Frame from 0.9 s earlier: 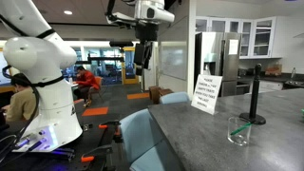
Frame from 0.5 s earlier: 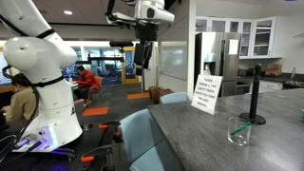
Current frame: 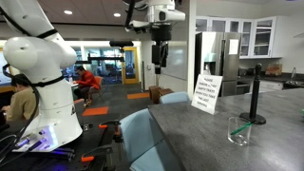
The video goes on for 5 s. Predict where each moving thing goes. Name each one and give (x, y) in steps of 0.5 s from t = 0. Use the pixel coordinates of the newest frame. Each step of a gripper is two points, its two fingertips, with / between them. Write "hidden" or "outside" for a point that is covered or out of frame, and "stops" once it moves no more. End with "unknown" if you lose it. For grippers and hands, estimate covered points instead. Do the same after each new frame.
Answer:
green pen: (242, 128) (242, 128) (242, 128) (242, 128) (242, 128) (242, 128) (242, 128) (242, 128) (243, 128) (244, 127) (248, 117)
gripper: (159, 74)/(164, 67) (203, 87)/(209, 79) (231, 104)/(238, 95) (238, 113)/(244, 107) (239, 119)/(244, 114) (241, 122)/(243, 120) (243, 125)/(246, 123) (243, 128)/(246, 126) (243, 130)/(245, 129) (244, 130)/(245, 129) (248, 120)/(249, 119)

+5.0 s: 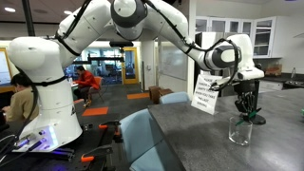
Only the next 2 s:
green pen: (248, 117) (243, 110) (247, 126) (236, 150) (237, 168)
gripper: (248, 120)/(249, 119) (242, 112)/(243, 111) (245, 130)/(245, 129) (231, 152)/(231, 151) (242, 153)/(244, 146)

